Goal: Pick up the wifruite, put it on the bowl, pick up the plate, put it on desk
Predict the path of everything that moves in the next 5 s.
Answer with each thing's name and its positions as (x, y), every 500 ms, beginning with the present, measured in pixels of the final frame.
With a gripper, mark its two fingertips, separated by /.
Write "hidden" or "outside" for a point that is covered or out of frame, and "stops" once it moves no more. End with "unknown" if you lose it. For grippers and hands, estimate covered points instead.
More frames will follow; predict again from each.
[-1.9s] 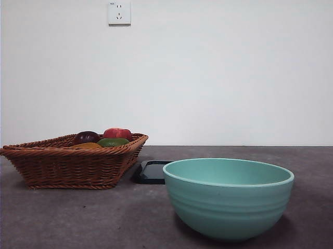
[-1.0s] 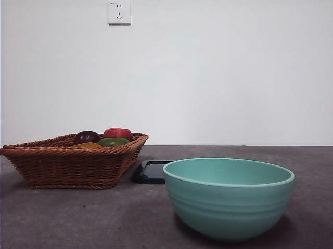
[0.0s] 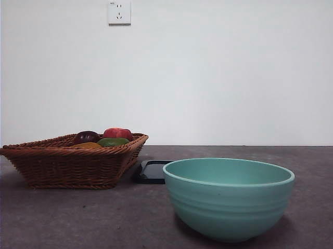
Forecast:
brown kiwi fruit: (86, 155) (86, 155) (86, 155) (86, 155) (86, 155) (86, 155) (86, 154) (86, 131) (83, 65) (125, 12) (203, 54)
left gripper: outside outside outside outside (31, 66)/(74, 41) (65, 121)/(101, 119) (70, 156)/(106, 156) (73, 130)/(103, 135) (65, 60)/(104, 66) outside (171, 59)/(239, 53)

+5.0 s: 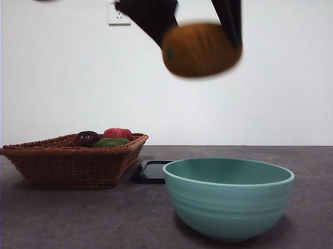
brown kiwi fruit: (202, 50) (224, 160) (225, 186) (226, 196) (227, 197) (227, 197) (227, 197) (227, 197) (227, 197) (227, 197) (225, 195)
left gripper: (170, 54)/(238, 48) (198, 157)/(258, 168) (205, 183)/(261, 193) (201, 161)/(270, 166) outside outside outside outside outside outside outside
right gripper: outside outside outside outside outside outside outside (296, 49)/(332, 73) (275, 87)/(330, 108) (263, 153)/(331, 163) (265, 188)/(322, 187)

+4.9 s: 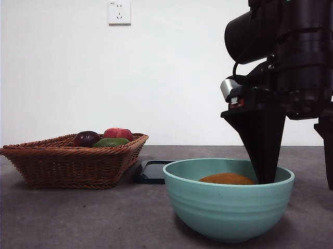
brown kiwi fruit: (227, 197) (219, 185) hidden (206, 153) hidden hidden hidden hidden hidden hidden hidden
teal bowl: (228, 199) (220, 189) (209, 146) (205, 145) (205, 157) stops
right gripper: (267, 190)/(331, 189) (258, 178)/(287, 176) (245, 135)/(252, 134) (232, 137)/(239, 136) (224, 150)/(242, 154) (236, 53)/(275, 61) outside outside outside outside outside

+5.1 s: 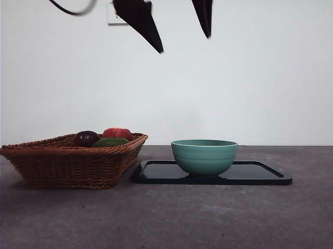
brown kiwi fruit: hidden hidden hidden hidden hidden hidden (206, 125) (179, 63) (112, 45) (78, 113) (80, 150)
left gripper: (161, 52)/(209, 37) (185, 112)/(223, 113) (190, 129)/(225, 134) (189, 145)/(222, 150) (190, 150)/(222, 155) (193, 154)/(218, 158) (197, 125)/(219, 129) (169, 56)/(194, 59) (100, 36)/(128, 42) (66, 105)/(95, 111) (67, 144)/(96, 146)

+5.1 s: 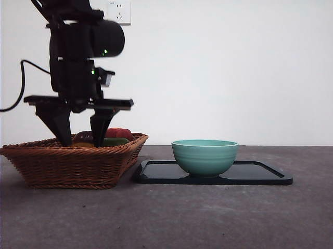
teal bowl: (205, 158) (205, 158) (205, 158) (205, 158) (205, 158) (205, 158) (205, 158) (205, 158) (206, 154) (213, 130) (219, 125)
left gripper: (69, 149)/(98, 151) (59, 149)/(108, 150) (21, 17)/(73, 6) outside outside outside outside outside outside outside outside
right gripper: outside outside outside outside outside outside (210, 72)/(262, 99) (214, 136)/(254, 148) (230, 149)/(248, 153) (243, 125)/(248, 126) (254, 115)/(260, 114)

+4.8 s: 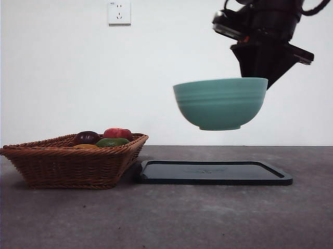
teal bowl: (221, 103) (216, 163) (212, 201) stops
right gripper: (257, 93)/(263, 93) (249, 153)/(256, 151) (242, 163)/(266, 166) (239, 118)/(291, 130) outside outside outside outside outside outside outside

